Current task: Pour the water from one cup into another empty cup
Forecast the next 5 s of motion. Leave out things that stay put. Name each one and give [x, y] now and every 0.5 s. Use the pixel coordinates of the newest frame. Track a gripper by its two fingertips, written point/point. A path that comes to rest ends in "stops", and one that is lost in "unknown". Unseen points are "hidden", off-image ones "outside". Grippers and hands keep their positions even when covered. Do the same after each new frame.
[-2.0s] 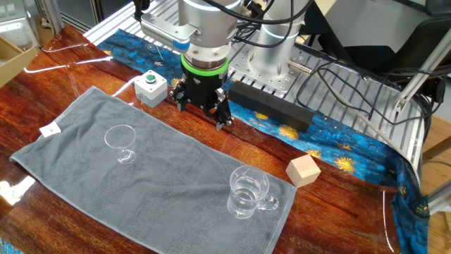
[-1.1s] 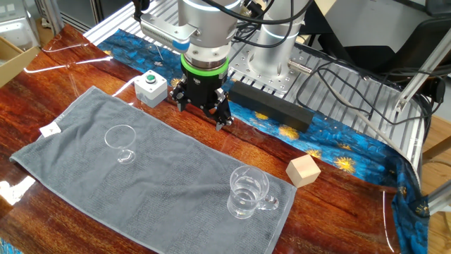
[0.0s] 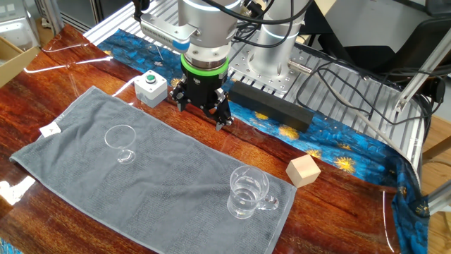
gripper: [219, 128]/[184, 110] [217, 128]/[185, 111] [209, 127]/[193, 117] [203, 123]/[202, 122] [206, 122]/[206, 122] [217, 123]/[217, 123] [231, 125]/[231, 125] [246, 128]/[246, 128] [251, 131]/[251, 131] stops

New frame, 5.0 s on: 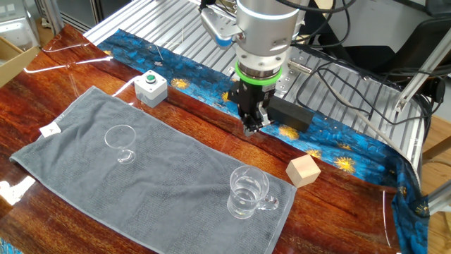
gripper: [250, 133]/[250, 133] [250, 133]/[250, 133] [251, 131]/[251, 131] [250, 132]/[250, 132] [250, 132]/[250, 132] [251, 132]/[251, 132] [264, 139]/[264, 139] [269, 156]/[269, 156] [265, 170]/[265, 170] [261, 176]/[261, 176] [257, 181]/[257, 181]

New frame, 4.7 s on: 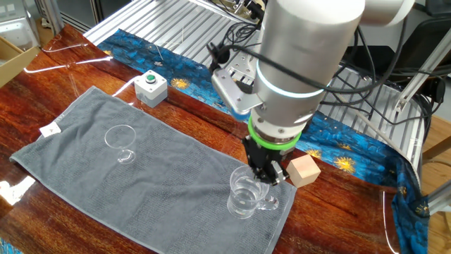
gripper: [260, 178]/[260, 178] [256, 181]/[256, 181] [255, 185]/[252, 181] [259, 192]/[249, 174] [264, 202]/[244, 167] [264, 206]/[242, 170] [262, 205]/[241, 170] [263, 201]/[241, 167] [263, 199]/[241, 164] [261, 196]/[241, 162] [265, 197]/[245, 162]

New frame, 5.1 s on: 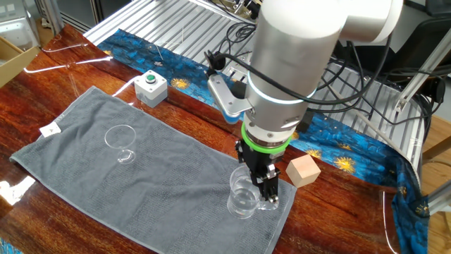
gripper: [265, 198]/[245, 163] [265, 199]/[244, 165] [264, 201]/[244, 166] [262, 200]/[241, 166] [261, 201]/[241, 167] [261, 203]/[240, 169] [260, 205]/[240, 171] [259, 209]/[240, 175] [259, 210]/[240, 176] stops

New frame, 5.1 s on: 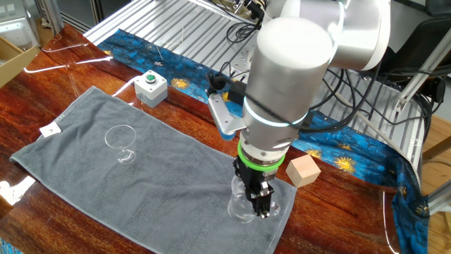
clear mug with handle: [251, 198] [252, 198] [252, 200] [253, 196] [253, 187] [249, 174] [243, 159] [238, 148] [229, 140] [224, 137] [224, 136]
gripper: [259, 212]/[243, 180] [259, 210]/[244, 181] [259, 213]/[244, 183] [261, 208]/[244, 179] [262, 198]/[245, 169] [260, 184]/[243, 155] [253, 168]/[238, 140] [244, 157]/[229, 130] [233, 147]/[219, 121] stops

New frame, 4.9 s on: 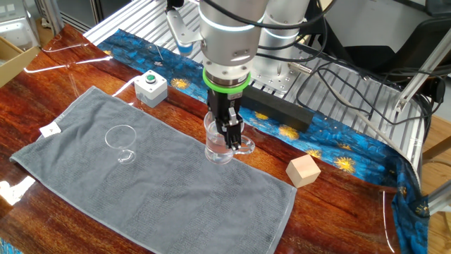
clear mug with handle: [224, 136] [224, 137] [223, 138] [223, 138] [222, 135] [214, 130] [198, 122] [185, 117] [178, 118] [171, 118] [166, 118]
gripper: [230, 147]/[217, 121] [230, 148]/[218, 121] [230, 148]/[217, 121] [229, 149]/[217, 121] [229, 148]/[218, 122] [220, 141]/[208, 115] [205, 129]/[192, 105] [190, 126]/[178, 103] [183, 127]/[170, 103] [176, 128]/[162, 105] [171, 127]/[157, 105]

